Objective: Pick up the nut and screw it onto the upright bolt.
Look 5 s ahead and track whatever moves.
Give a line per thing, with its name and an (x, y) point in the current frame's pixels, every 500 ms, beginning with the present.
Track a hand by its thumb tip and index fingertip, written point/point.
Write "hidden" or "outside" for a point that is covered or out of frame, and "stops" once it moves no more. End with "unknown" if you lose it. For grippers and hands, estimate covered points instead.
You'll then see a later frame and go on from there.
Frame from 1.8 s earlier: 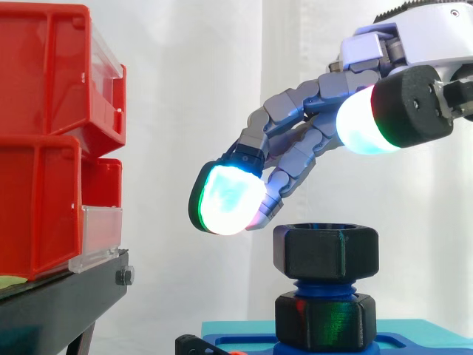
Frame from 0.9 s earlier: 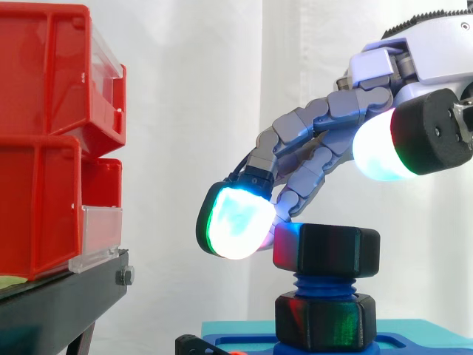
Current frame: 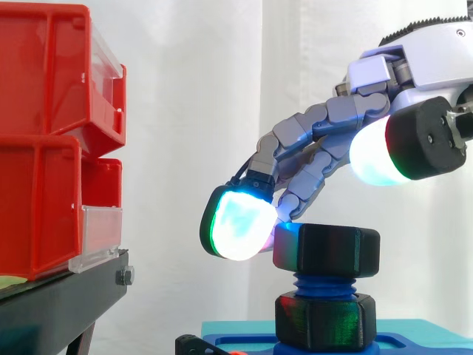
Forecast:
robot hand with glowing fingertips: (353, 158)/(239, 255) (352, 163)/(248, 258) (349, 166)/(256, 258) (341, 160)/(260, 249) (332, 154)/(264, 240) (333, 148)/(244, 236) (338, 147)/(243, 238) (340, 148)/(245, 240) (342, 150)/(247, 242) stops

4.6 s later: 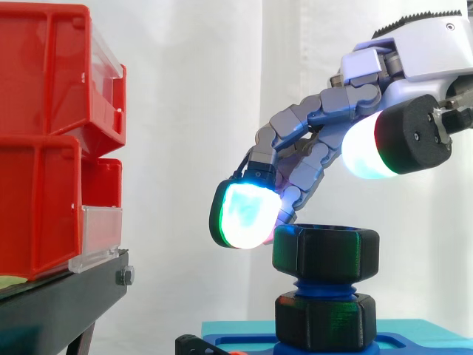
robot hand with glowing fingertips: (344, 152)/(249, 244) (344, 152)/(249, 244) (348, 159)/(254, 251) (358, 181)/(271, 269) (360, 184)/(286, 273) (358, 186)/(302, 274) (352, 172)/(283, 260) (345, 157)/(263, 246) (348, 157)/(262, 246) (356, 166)/(273, 255) (364, 176)/(283, 264)

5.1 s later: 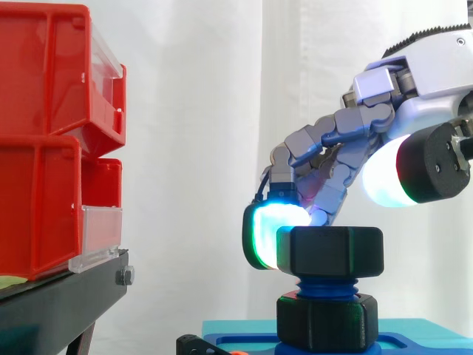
black hex nut: (330, 252) (327, 256) (327, 257) (327, 257) (327, 257) (327, 257) (327, 257) (327, 257) (326, 258) stops
robot hand with glowing fingertips: (365, 177)/(285, 266) (367, 185)/(324, 267) (358, 145)/(307, 230) (343, 121)/(260, 203) (352, 138)/(248, 220) (369, 158)/(260, 240) (368, 161)/(274, 243) (367, 165)/(287, 247) (364, 166)/(306, 246) (358, 165)/(333, 240) (343, 132)/(327, 211)

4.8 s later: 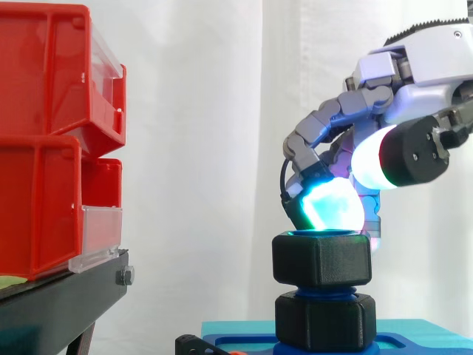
robot hand with glowing fingertips: (354, 163)/(350, 236) (341, 120)/(299, 202) (341, 117)/(261, 205) (339, 120)/(250, 215) (350, 144)/(262, 238) (351, 152)/(273, 244) (352, 160)/(285, 250) (348, 156)/(307, 242) (338, 126)/(300, 213) (330, 94)/(265, 189) (333, 108)/(259, 206)

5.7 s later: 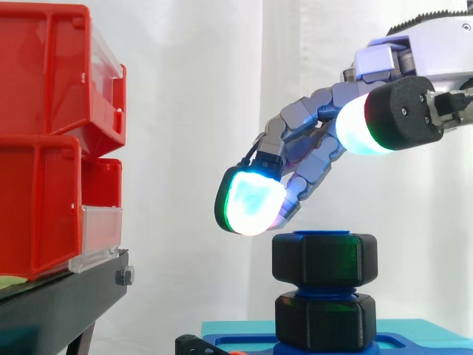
robot hand with glowing fingertips: (338, 129)/(251, 231) (338, 136)/(271, 239) (338, 146)/(285, 241) (337, 146)/(301, 237) (334, 154)/(322, 236) (332, 155)/(308, 237) (329, 131)/(269, 224) (329, 103)/(231, 214) (334, 102)/(228, 229) (338, 109)/(232, 243) (342, 129)/(248, 256)

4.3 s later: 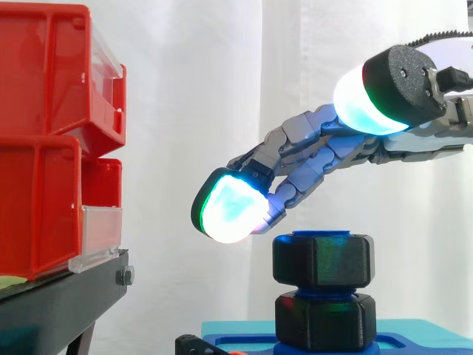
robot hand with glowing fingertips: (336, 101)/(226, 238) (341, 121)/(242, 251) (345, 141)/(258, 263) (343, 156)/(289, 274) (337, 147)/(296, 262) (332, 124)/(280, 234) (327, 101)/(259, 215) (329, 102)/(239, 222) (330, 132)/(234, 248) (321, 153)/(228, 270) (327, 163)/(240, 280)

